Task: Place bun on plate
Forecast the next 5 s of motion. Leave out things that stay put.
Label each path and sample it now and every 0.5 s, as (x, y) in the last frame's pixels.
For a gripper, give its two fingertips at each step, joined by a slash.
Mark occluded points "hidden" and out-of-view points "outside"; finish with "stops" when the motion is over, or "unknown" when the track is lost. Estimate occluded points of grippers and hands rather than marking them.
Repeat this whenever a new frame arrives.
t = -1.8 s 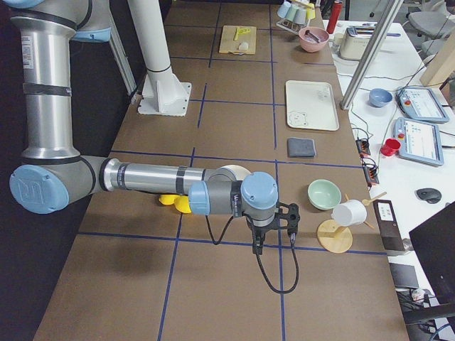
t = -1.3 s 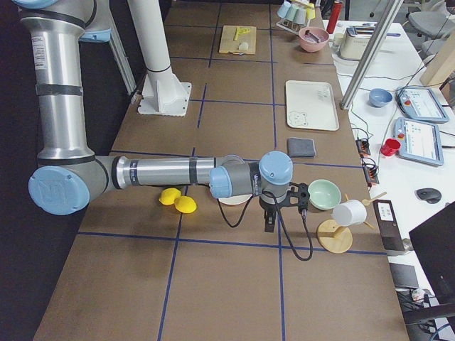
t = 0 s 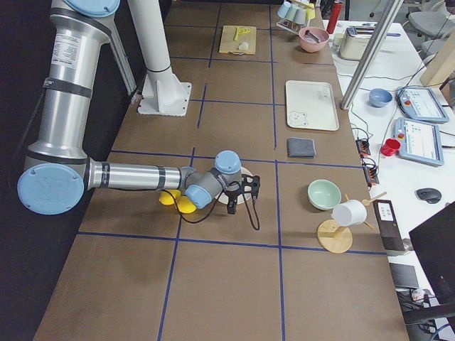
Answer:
round cream plate: (233, 185) (233, 185) (233, 185) (234, 178) (234, 168) (238, 144) (242, 119) (245, 95) (244, 98) stops
robot's right gripper: (238, 191)/(235, 210) (231, 195)/(227, 213) (229, 199)/(226, 212) (227, 203)/(227, 205) (232, 179)/(232, 180) (248, 136)/(248, 137) (242, 112)/(242, 112) (240, 106)/(240, 107) (238, 108)/(238, 109) (241, 101)/(238, 110) (248, 93)/(244, 107)

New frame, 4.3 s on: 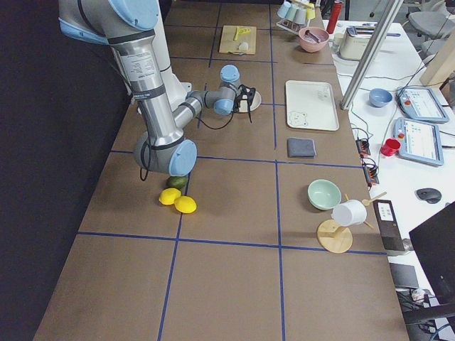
robot's left gripper: outside outside (259, 2)/(258, 7) (249, 22)/(249, 28) (244, 35)/(244, 42) (245, 40)/(245, 47) (243, 41)/(243, 48) (241, 43)/(241, 50) stops
robot's right gripper: (239, 105)/(237, 110) (246, 93)/(241, 108) (255, 95)/(252, 110) (267, 103)/(265, 118) (273, 117)/(274, 133) (276, 132)/(279, 148) (275, 141)/(279, 158) (275, 145)/(279, 163) stops

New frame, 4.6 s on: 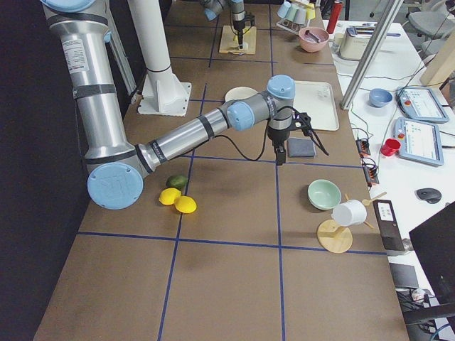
small white bun: (243, 47) (243, 47) (243, 47) (244, 50) (245, 57) (246, 63) (243, 83) (240, 98) stops
robot's left gripper: (241, 43)/(241, 48) (241, 44)/(241, 49) (241, 45)/(241, 47) (242, 43)/(242, 45) (248, 44)/(248, 46) (243, 67)/(243, 69) (239, 89)/(239, 91) (238, 97)/(239, 100) (238, 98)/(239, 102) (238, 95)/(239, 103) (242, 83)/(243, 94)
robot's right gripper: (275, 147)/(279, 165) (274, 149)/(278, 167) (273, 149)/(277, 168) (273, 151)/(276, 169) (271, 165)/(275, 185) (258, 195)/(263, 218) (256, 202)/(260, 226) stops

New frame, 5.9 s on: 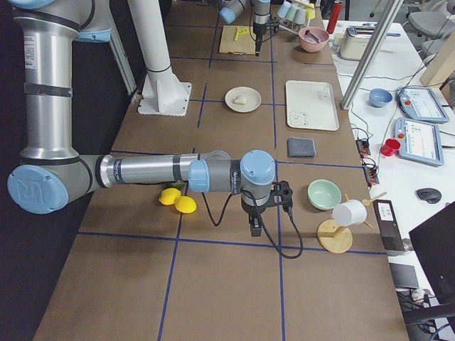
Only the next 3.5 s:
robot's left gripper: (260, 43)/(258, 52) (267, 17)/(264, 25) outside/(259, 2) outside outside stops

